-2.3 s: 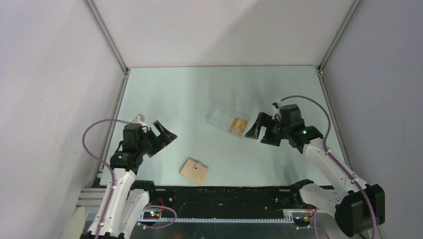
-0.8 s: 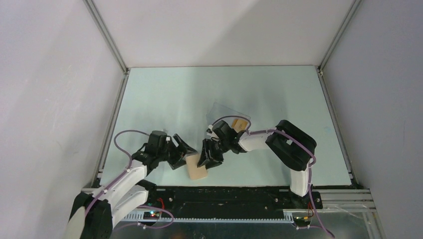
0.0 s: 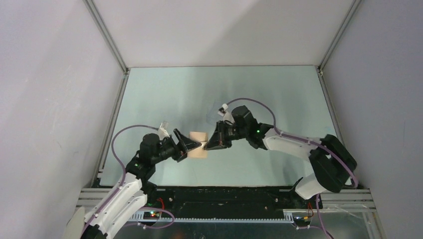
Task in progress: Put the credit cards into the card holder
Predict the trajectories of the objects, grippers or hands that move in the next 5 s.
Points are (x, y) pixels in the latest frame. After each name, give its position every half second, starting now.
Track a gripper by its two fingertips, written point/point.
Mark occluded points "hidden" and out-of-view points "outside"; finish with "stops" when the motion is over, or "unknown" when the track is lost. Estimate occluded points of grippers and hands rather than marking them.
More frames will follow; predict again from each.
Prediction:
tan card holder with blue sleeves: (198, 145) (204, 141) (209, 138) (206, 137) (206, 138) (206, 138) (205, 139) (209, 137) (211, 137) (214, 142) (220, 155)
robot's left gripper: (194, 151)/(200, 144) (201, 146)/(203, 144) (207, 145)/(207, 145) (205, 144)/(205, 144) (205, 149)/(205, 149) (204, 149)/(204, 149) (204, 146)/(204, 146) (211, 143)/(211, 143) (211, 143)/(211, 143) (203, 144)/(213, 141) (182, 126)/(197, 135)
robot's right gripper: (205, 148)/(205, 148) (214, 143)/(214, 143) (215, 142)/(217, 143) (210, 139)/(223, 139) (208, 143)/(223, 140) (217, 143)/(232, 141) (234, 142)/(246, 143) (218, 139)/(226, 140) (223, 133)/(225, 134) (225, 134)/(225, 134) (231, 141)/(231, 141)

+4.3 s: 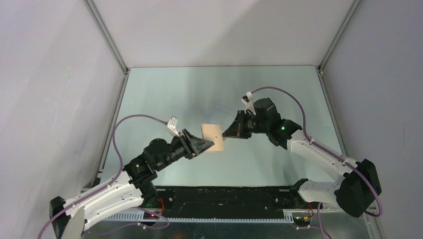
tan card holder with blue sleeves: (212, 137) (218, 151) (224, 163) (229, 170) (232, 171) (229, 161) (228, 151) (232, 144) (236, 140) stops
robot's left gripper: (209, 144)/(213, 142) (186, 132)/(199, 136) (201, 132)/(210, 152) (229, 143)/(228, 166) (232, 159)/(231, 163) (226, 148)/(226, 148) (223, 142)/(223, 142) (218, 131)/(223, 146) (209, 135)/(216, 142) (215, 140)/(222, 146) (219, 137)/(226, 144)
robot's right gripper: (224, 134)/(224, 134) (230, 136)/(230, 136) (232, 151)/(232, 151) (233, 158)/(233, 158) (233, 152)/(233, 152) (238, 146)/(242, 134) (233, 151)/(235, 140) (231, 141)/(231, 141) (239, 134)/(239, 134) (239, 134)/(239, 134) (238, 137)/(238, 137)

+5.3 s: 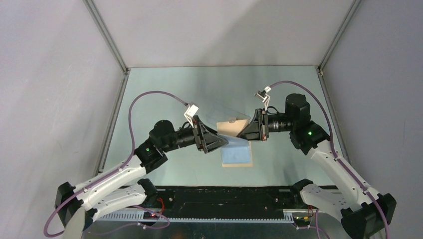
tan card holder with blue sleeves: (235, 143) (233, 141) (228, 138) (230, 139) (233, 135) (230, 133) (229, 135) (227, 144) (226, 137) (219, 138) (222, 140)
robot's left gripper: (224, 135)/(228, 141) (227, 136)/(227, 136) (221, 136)/(221, 136) (221, 135)/(225, 141) (229, 144)/(231, 147) (226, 146)/(226, 146) (225, 144)/(225, 144) (225, 151)/(225, 151) (224, 143)/(224, 143) (219, 150)/(219, 150) (222, 151)/(222, 151)
robot's right gripper: (236, 138)/(236, 138) (239, 130)/(240, 129) (239, 139)/(241, 134) (228, 136)/(228, 136) (232, 127)/(232, 127) (230, 131)/(230, 131) (233, 135)/(233, 135) (232, 139)/(235, 138) (237, 144)/(247, 141) (234, 149)/(248, 144) (227, 156)/(242, 144)

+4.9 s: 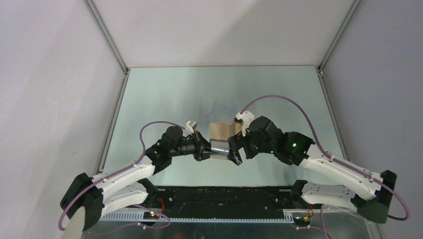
tan card holder with blue sleeves: (222, 141) (220, 139) (227, 150) (227, 147) (228, 145) (228, 144) (229, 142) (232, 142) (233, 141) (244, 138) (252, 137)
robot's left gripper: (222, 151)/(222, 151) (221, 150)/(221, 150) (225, 158)/(225, 158) (226, 156)/(226, 156) (225, 156)/(225, 156) (226, 156)/(226, 156) (226, 155)/(226, 155) (229, 154)/(229, 154) (227, 155)/(231, 154) (201, 125)/(212, 121) (200, 117)/(212, 115)
robot's right gripper: (229, 156)/(244, 145) (224, 148)/(241, 136) (228, 137)/(244, 131) (229, 139)/(240, 140) (229, 139)/(233, 143) (228, 138)/(229, 141) (226, 142)/(226, 142) (229, 139)/(229, 141) (229, 141)/(229, 141) (246, 131)/(246, 131) (253, 133)/(253, 133)

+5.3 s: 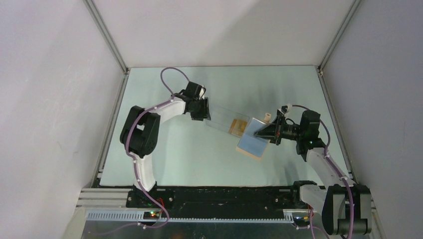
tan card holder with blue sleeves: (254, 139) (252, 140) (250, 144) (250, 152) (250, 158) (251, 160) (251, 160) (251, 161) (244, 157) (240, 150) (240, 148)
clear plastic tray: (228, 121) (215, 127) (206, 131) stops
stack of orange credit cards: (238, 127) (227, 130) (218, 133) (217, 135) (217, 135) (217, 135) (217, 135) (217, 135) (217, 135) (217, 135) hidden
robot's left gripper: (204, 120)/(210, 119) (198, 127)/(198, 127) (183, 139)/(187, 138) (176, 130)/(184, 129) (179, 125)/(188, 123) (202, 139)/(211, 139) (215, 149)/(223, 148) (208, 136)/(216, 134) (203, 132)/(211, 130) (204, 145)/(212, 143) (220, 163)/(222, 163)
robot's right gripper: (254, 134)/(254, 134) (254, 135)/(254, 135) (250, 139)/(250, 139) (248, 150)/(248, 150) (249, 149)/(259, 161) (261, 141)/(275, 152) (250, 160)/(266, 170) (242, 161)/(257, 172) (234, 158)/(247, 171) (227, 143)/(238, 152) (240, 124)/(240, 124)

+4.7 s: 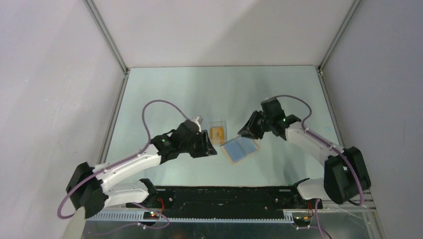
tan card holder with blue sleeves: (240, 147) (241, 148) (241, 155) (240, 162) stops
robot's left gripper: (210, 154)/(216, 153) (227, 164)/(228, 164) (223, 153)/(227, 153) (207, 140)/(213, 139) (203, 129)/(209, 128) (209, 133)/(214, 131) (212, 135)/(215, 134) (213, 135)/(214, 135) (214, 133)/(215, 133) (217, 132)/(218, 131) (219, 133)/(219, 133)
robot's right gripper: (239, 133)/(241, 135) (240, 126)/(240, 126) (243, 141)/(243, 141) (247, 151)/(247, 151) (237, 131)/(244, 133) (226, 129)/(230, 131) (225, 130)/(225, 130) stops

